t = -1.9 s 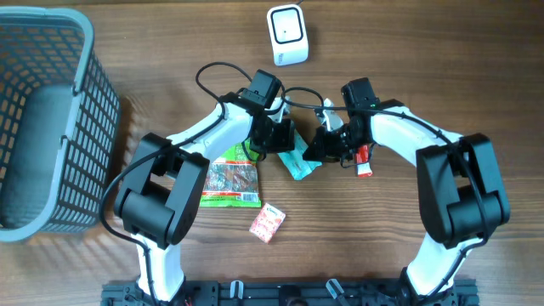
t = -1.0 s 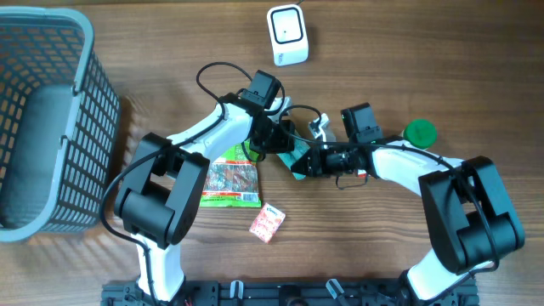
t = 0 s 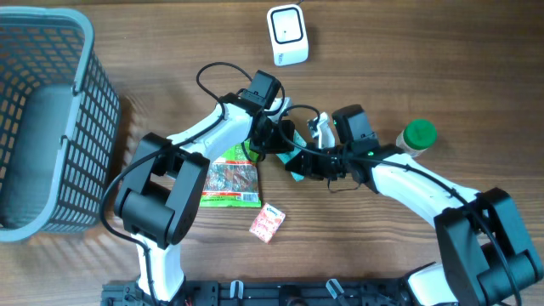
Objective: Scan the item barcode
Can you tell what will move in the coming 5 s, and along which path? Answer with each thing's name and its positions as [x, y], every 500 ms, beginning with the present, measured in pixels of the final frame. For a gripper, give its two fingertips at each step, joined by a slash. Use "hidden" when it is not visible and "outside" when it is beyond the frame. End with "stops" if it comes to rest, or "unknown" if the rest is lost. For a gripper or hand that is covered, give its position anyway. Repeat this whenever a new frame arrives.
teal packet: [292, 155] [292, 155] [289, 151] [287, 155] [285, 158] [285, 161] [289, 164] [294, 167] [295, 166] [297, 160] [300, 158]
robot's left gripper: [292, 148]/[292, 148] [292, 148]/[292, 148] [288, 142]/[288, 142] [271, 141]/[271, 141] [281, 138]/[281, 138] [266, 149]/[266, 149] [293, 146]/[293, 146] [263, 149]/[263, 149] [273, 171]/[273, 171] [273, 166]/[273, 166] [287, 165]/[287, 165]
robot's right gripper: [287, 166]/[287, 166] [299, 166]/[299, 166] [301, 169]/[304, 169] [295, 134]/[308, 131] [311, 130]/[324, 128] [307, 159]/[318, 162] [308, 166]/[319, 170] [311, 165]/[327, 167] [307, 172]/[321, 173] [314, 164]/[329, 167] [316, 141]/[333, 138]

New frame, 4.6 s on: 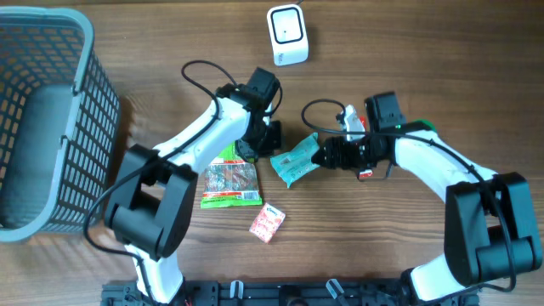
teal packet: [298, 159] [301, 158] [303, 156] [301, 154] [298, 152] [321, 94] [343, 35] [331, 10] [299, 14] [301, 48] [318, 93]
robot's left gripper: [273, 153]/[273, 153] [286, 166]/[286, 166] [284, 157]/[284, 157] [283, 157]/[283, 157] [271, 134]/[271, 134] [192, 56]/[198, 53] [165, 68]/[202, 52] stops
robot's right gripper: [313, 158]/[330, 161] [316, 138]/[333, 134] [315, 145]/[333, 144] [310, 153]/[320, 154] [314, 148]/[316, 149] [342, 104]/[343, 104] [372, 42]/[374, 42] outside [296, 16]/[297, 15] [277, 30]/[278, 29] [321, 19]/[322, 17]

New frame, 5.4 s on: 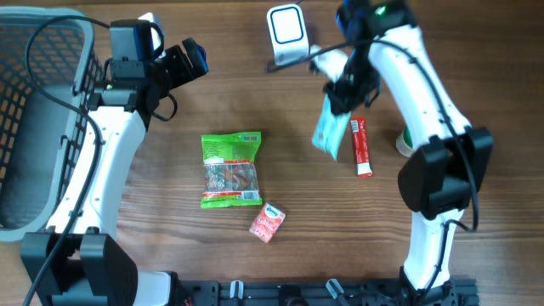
teal packet: [331, 128] [342, 156] [353, 157] [362, 159] [362, 159] [362, 159] [362, 159] [362, 159] [362, 159] [362, 159] hidden
small pink packet: [267, 223] [267, 223] [267, 223] [267, 223] [267, 223] [267, 223] hidden hidden [313, 175] hidden hidden
red stick sachet: [361, 146] [364, 147] [369, 145] [374, 144] stops
robot's right gripper: [336, 119]/[337, 118] [344, 127]/[363, 117] [311, 144]/[323, 143] [333, 165]/[346, 162] [279, 171]/[294, 163] [253, 234]/[253, 234] [252, 240]/[252, 239] [265, 225]/[265, 225] [297, 165]/[298, 164] [310, 190]/[310, 190] [308, 182]/[308, 181]

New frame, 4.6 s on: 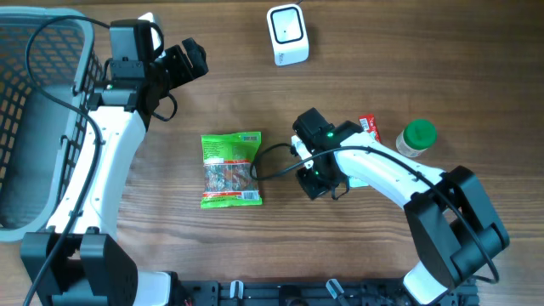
small pink packet: hidden hidden [317, 164] [312, 159] [308, 156] [308, 156] [308, 156] [307, 157] [307, 158] [308, 159] [344, 137]
robot's right gripper: [313, 189]/[314, 189] [311, 183]/[312, 182] [336, 193]/[337, 193] [325, 178]/[326, 177] [315, 172]/[316, 171] [307, 171]/[309, 171] [308, 149]/[324, 145] [311, 153]/[322, 149] [308, 158]/[318, 155] [313, 158]/[314, 157] [351, 137]/[351, 137]

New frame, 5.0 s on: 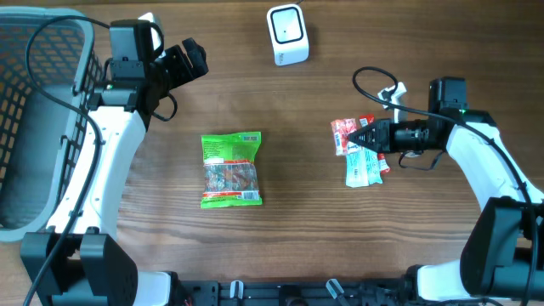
small pink packet: [344, 137] [338, 118] [378, 48] [342, 26] hidden [290, 10] hidden hidden [378, 102] [365, 142] [367, 148]
robot's right gripper: [351, 137]/[351, 137] [346, 119]/[346, 119] [388, 49]/[390, 49] [353, 24]/[355, 24] [299, 3]/[301, 3] [295, 10]/[296, 9] [293, 19]/[294, 18] [333, 15]/[335, 15] [383, 105]/[384, 105] [367, 145]/[371, 144] [361, 144]/[377, 143]

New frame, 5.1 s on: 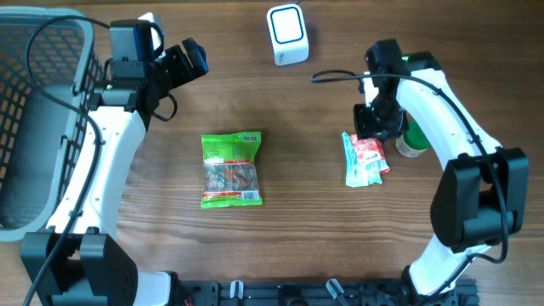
green snack bag: [231, 169] [231, 169] [231, 169] [237, 170] [244, 172] [257, 175] [258, 175] [276, 173] [278, 175] stops
robot's left gripper: [165, 68]/[202, 52] [165, 68]/[202, 52] [169, 97]/[206, 81] [193, 149]/[193, 149] [246, 161]/[246, 161] [234, 145]/[234, 145] [219, 196]/[219, 196] [234, 184]/[234, 184] [239, 186]/[239, 186] [248, 192]/[248, 192] [250, 189]/[250, 189]
robot's right gripper: [358, 138]/[375, 137] [283, 139]/[301, 135] [273, 149]/[291, 144] [272, 148]/[291, 143] [280, 147]/[300, 142] [302, 140]/[322, 137] [300, 141]/[320, 138] [299, 140]/[320, 137] [299, 142]/[321, 139] [288, 152]/[313, 148] [283, 167]/[283, 167]

